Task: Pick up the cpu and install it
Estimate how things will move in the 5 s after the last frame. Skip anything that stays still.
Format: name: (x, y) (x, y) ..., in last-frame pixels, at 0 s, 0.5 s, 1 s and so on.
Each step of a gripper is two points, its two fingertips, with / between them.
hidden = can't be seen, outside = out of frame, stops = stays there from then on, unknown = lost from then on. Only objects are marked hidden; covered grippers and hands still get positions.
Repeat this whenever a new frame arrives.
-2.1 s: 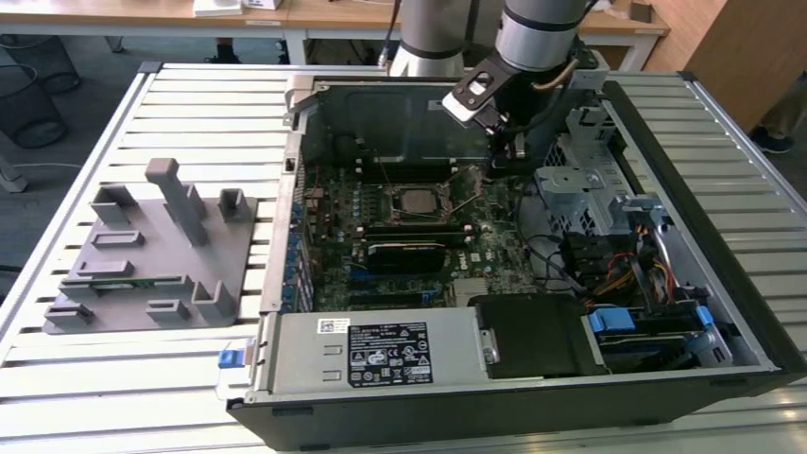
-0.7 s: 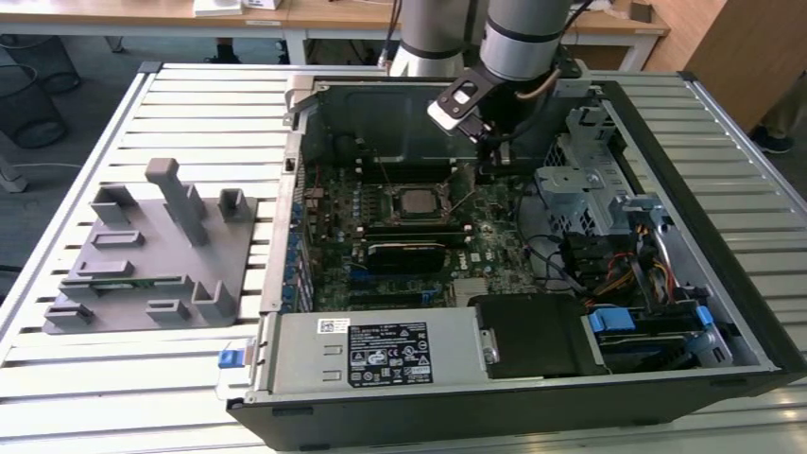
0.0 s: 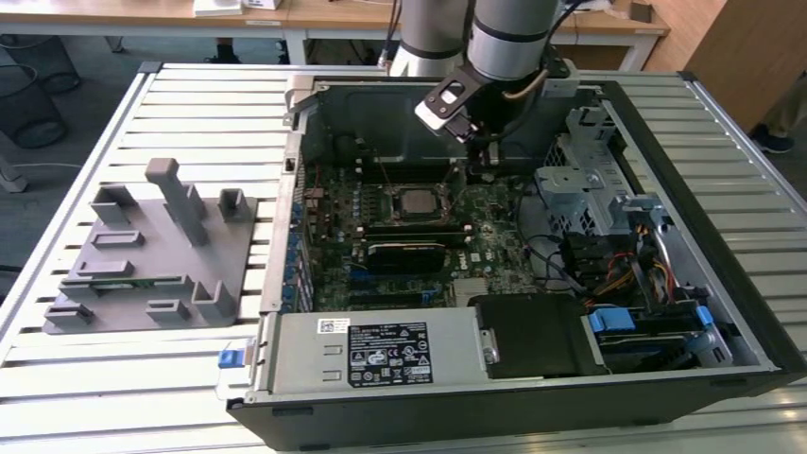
metal CPU socket lever: (458, 198) (452, 197) (449, 196) (445, 195) (441, 195) (436, 197) (432, 199) (428, 201) (425, 203) (422, 206) (421, 209)
gripper: (471, 186)/(471, 186) (465, 186)/(464, 186) (459, 187)/(459, 186) (451, 187)/(451, 187) (442, 188)/(442, 187) (432, 188)/(432, 188) (424, 190)/(424, 190) (420, 192)/(420, 192) (413, 195)/(413, 195) (406, 197)/(406, 197) (403, 200)/(402, 200)

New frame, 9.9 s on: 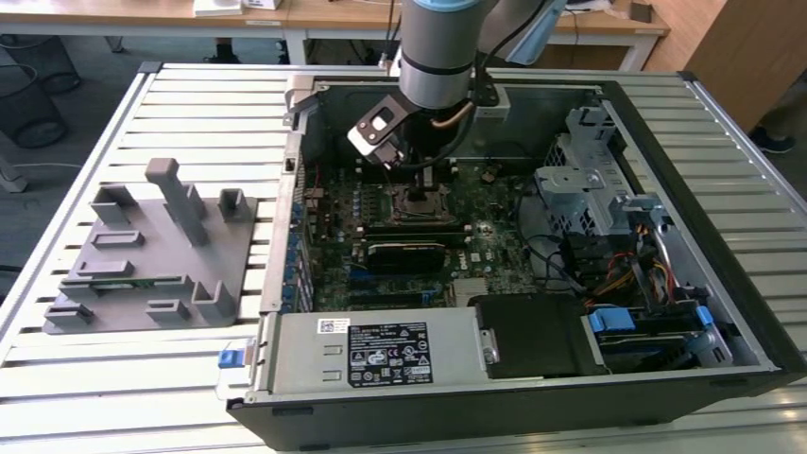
gripper: (415, 203)/(415, 203) (415, 203)/(415, 202) (415, 201)/(415, 201) (416, 197)/(416, 197) (416, 193)/(416, 193) (417, 190)/(417, 189) (417, 187)/(417, 186) stops

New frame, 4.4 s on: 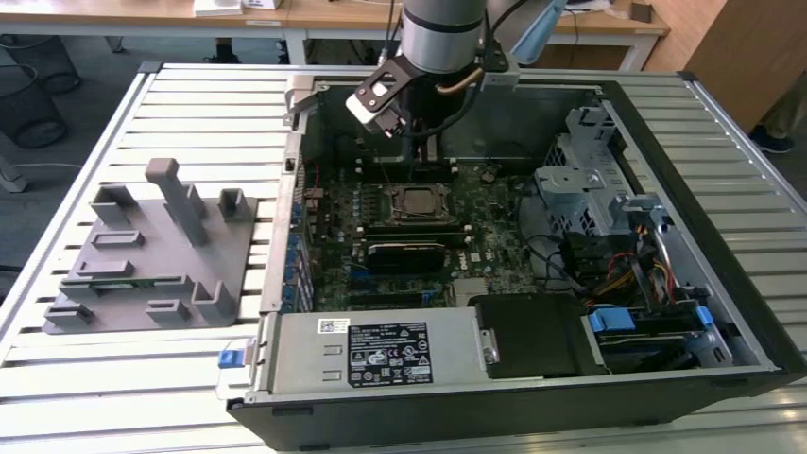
gripper: (418, 183)/(417, 183) (418, 182)/(418, 182) (418, 181)/(418, 181) (418, 180)/(418, 179) (418, 178)/(418, 178) (418, 176)/(418, 176) (419, 172)/(419, 171) (420, 165)/(419, 165) stops

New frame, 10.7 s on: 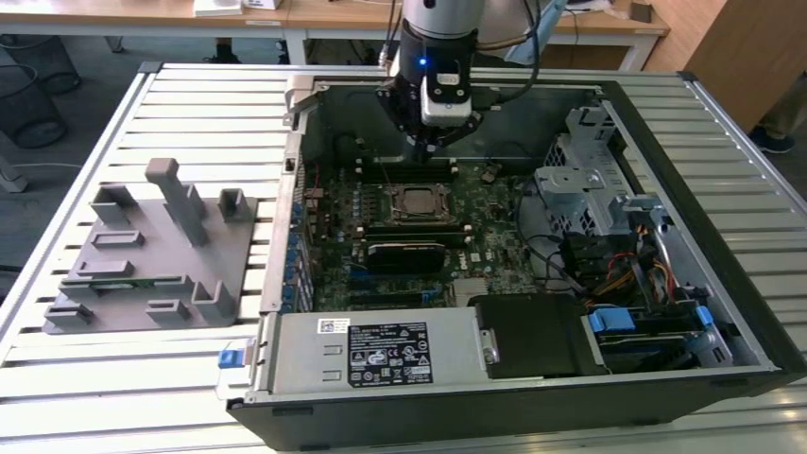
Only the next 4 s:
gripper: (420, 167)/(420, 167) (420, 167)/(420, 167) (420, 168)/(420, 168) (420, 169)/(420, 169) (420, 169)/(420, 169) (415, 170)/(415, 170) (407, 170)/(407, 170) (407, 171)/(407, 171) (395, 173)/(394, 173)

